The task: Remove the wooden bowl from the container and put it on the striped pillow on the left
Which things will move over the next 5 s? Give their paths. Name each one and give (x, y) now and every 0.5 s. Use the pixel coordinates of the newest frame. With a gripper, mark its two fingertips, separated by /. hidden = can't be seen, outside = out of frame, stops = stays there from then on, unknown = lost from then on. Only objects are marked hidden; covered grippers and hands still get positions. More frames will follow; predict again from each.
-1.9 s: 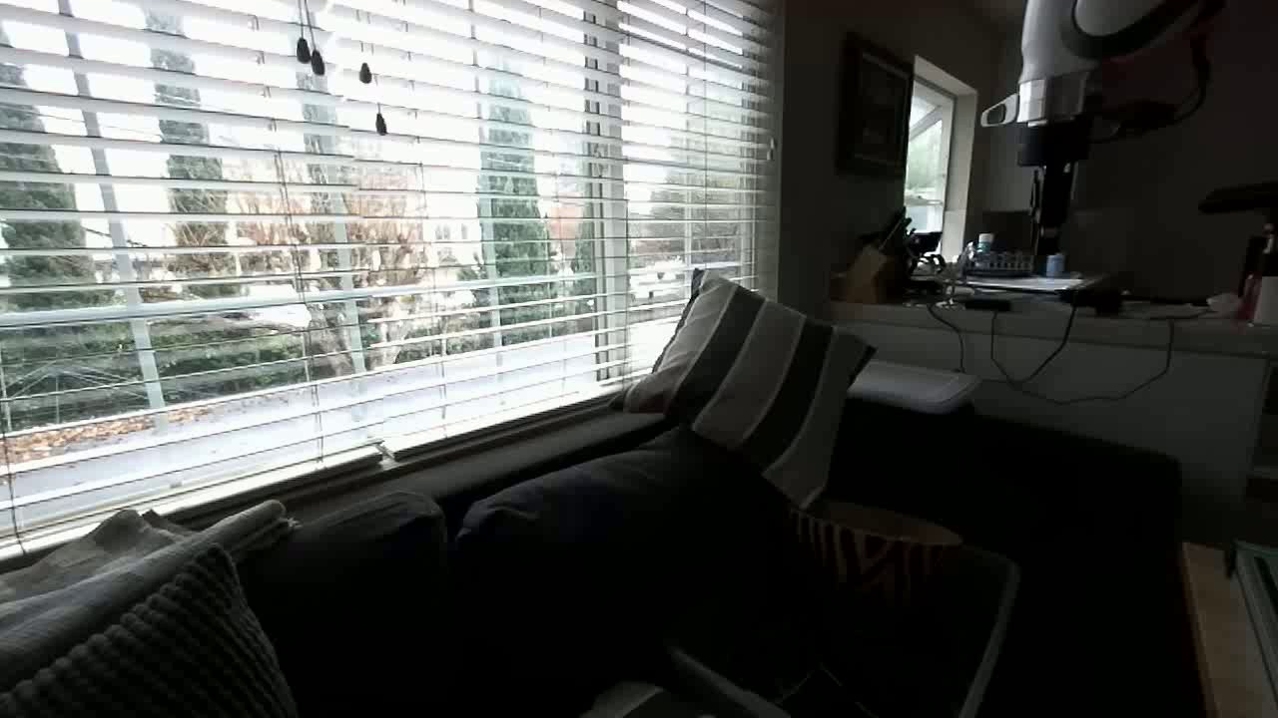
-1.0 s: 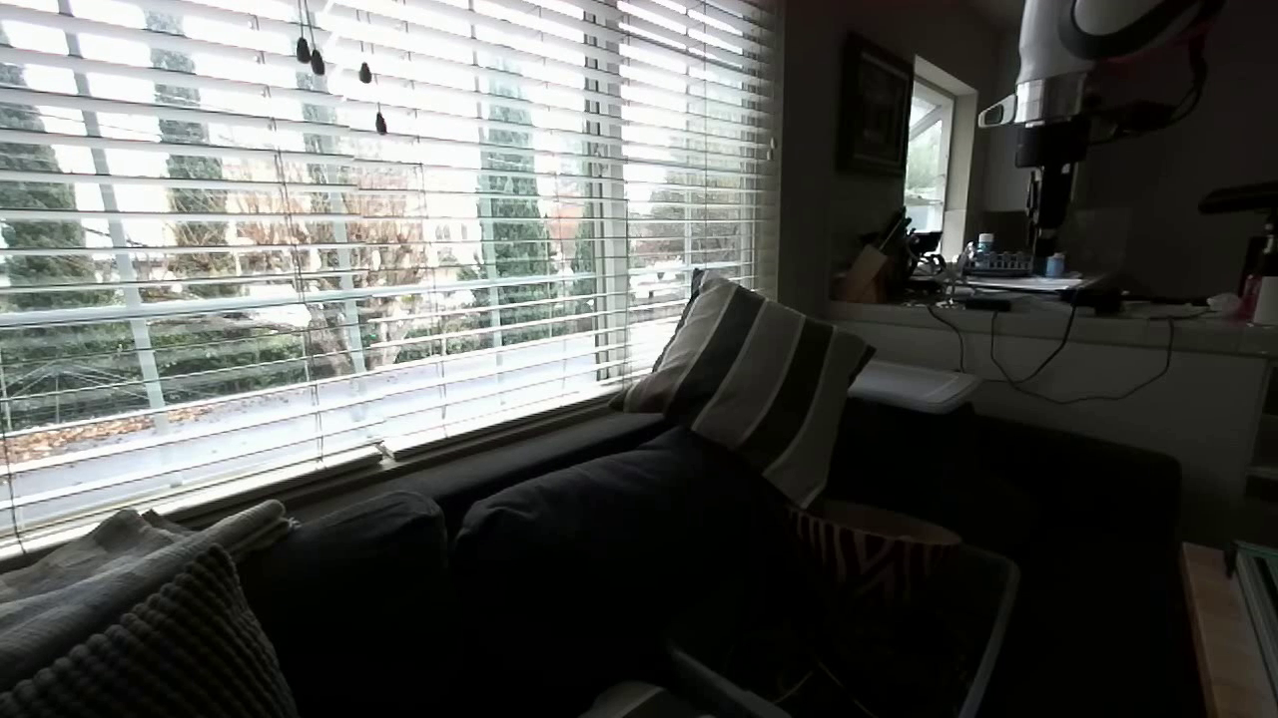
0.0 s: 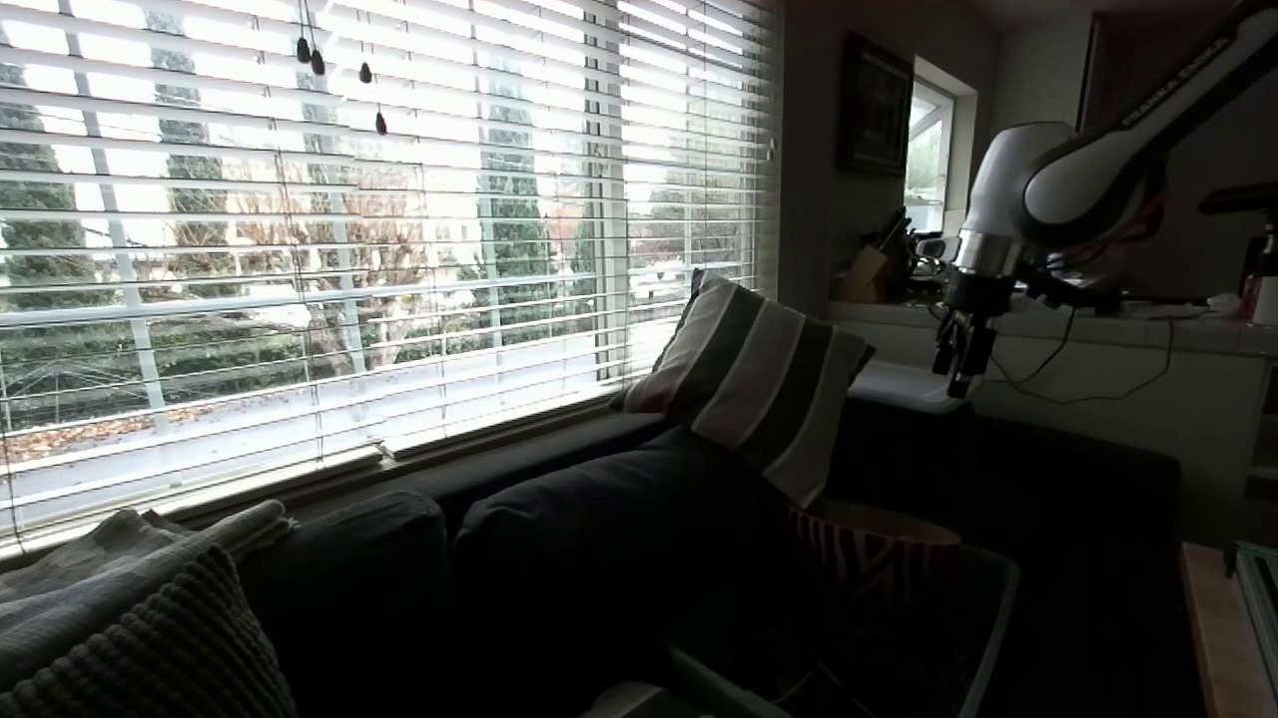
gripper: (939, 374)/(955, 396) (920, 400)/(936, 425) (919, 397)/(934, 423) (929, 438)/(927, 465) (919, 469)/(914, 498) (915, 515)/(912, 548) (910, 522)/(908, 556) (901, 524)/(897, 556) (868, 514)/(863, 541) (862, 527)/(858, 549) (862, 554)/(860, 563)

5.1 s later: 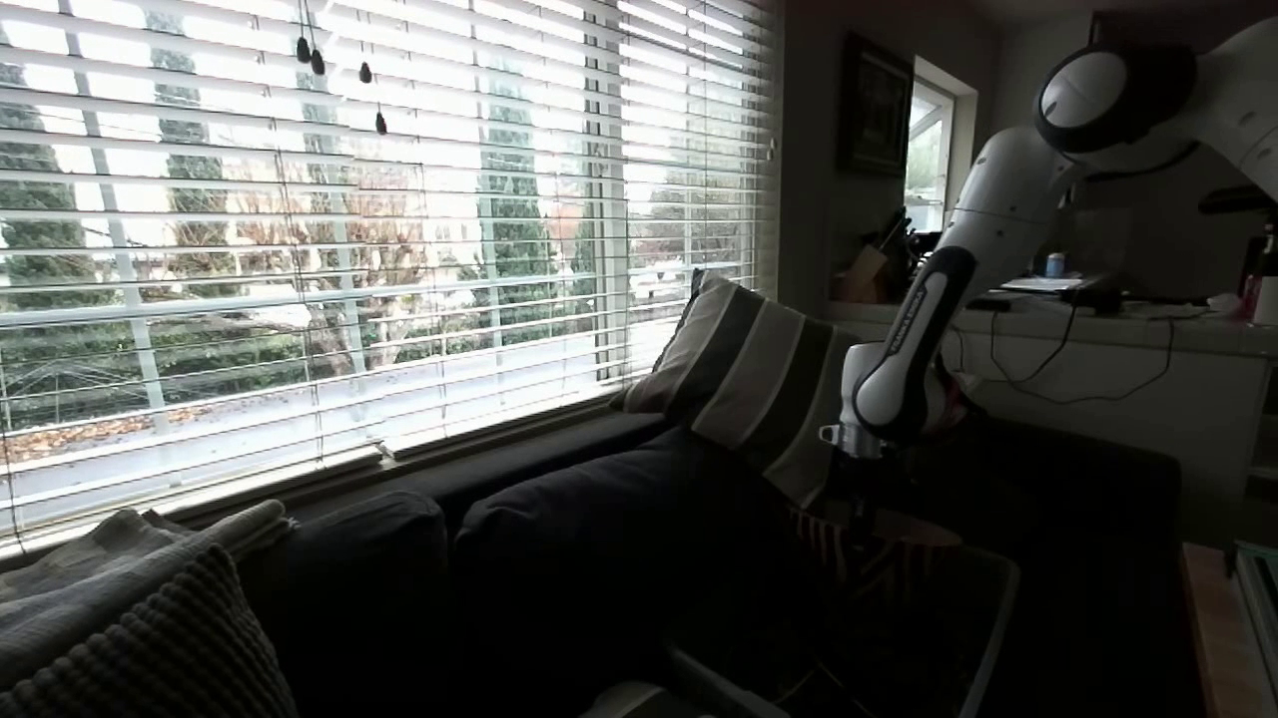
wooden bowl: (875, 556) (875, 556) (876, 551) (890, 540) (906, 524) (928, 512) (945, 517) (916, 526) (867, 537) (799, 556) (769, 580)
gripper: (862, 555)/(861, 562) (863, 553)/(861, 558) (869, 544)/(866, 551) (875, 532)/(872, 542) (888, 524)/(887, 536) (920, 528)/(916, 540) (932, 529)/(928, 542) (925, 537)/(923, 552) (877, 557)/(879, 574) (848, 585)/(856, 605) (835, 615)/(847, 637)

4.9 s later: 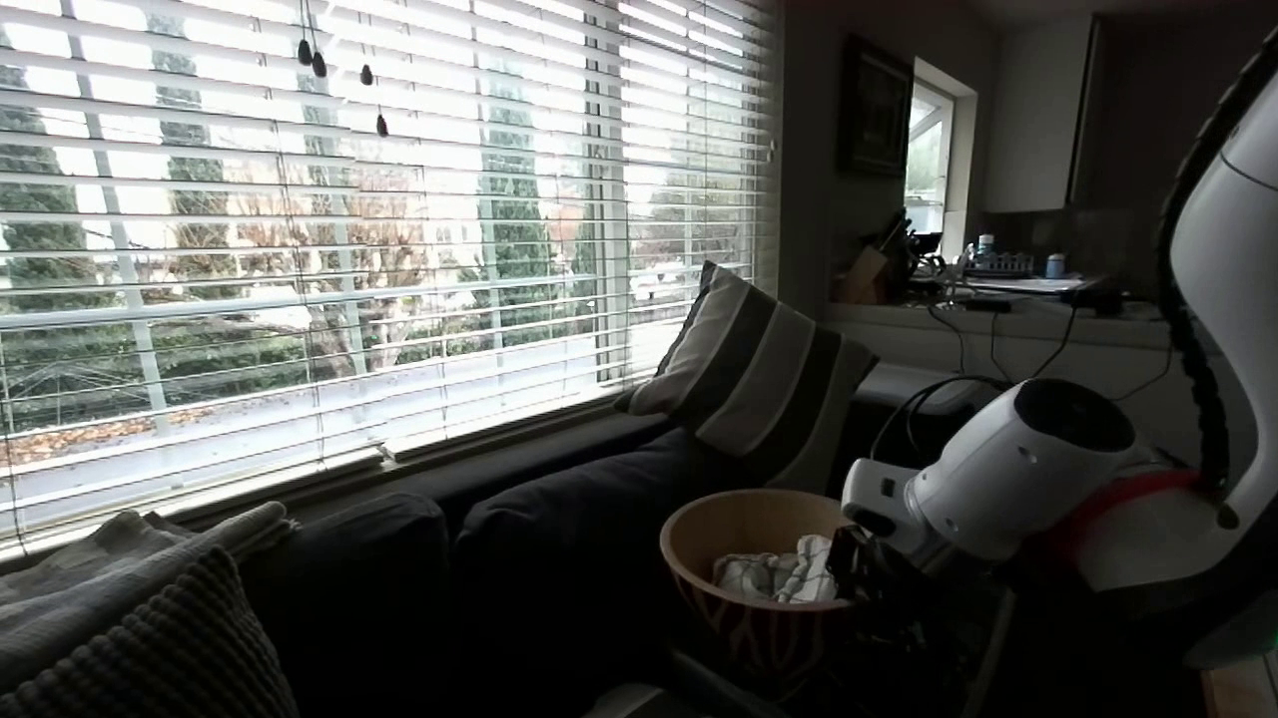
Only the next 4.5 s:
wooden bowl: (769, 580) (770, 582) (751, 614) (685, 617) (586, 656) (529, 704) (532, 716) stops
gripper: (835, 614)/(847, 636) (839, 617)/(851, 639) (837, 663)/(854, 689) (793, 667)/(813, 695) (693, 700)/outside outside outside (601, 657)/outside (720, 526)/(791, 589) (791, 459)/(845, 511)

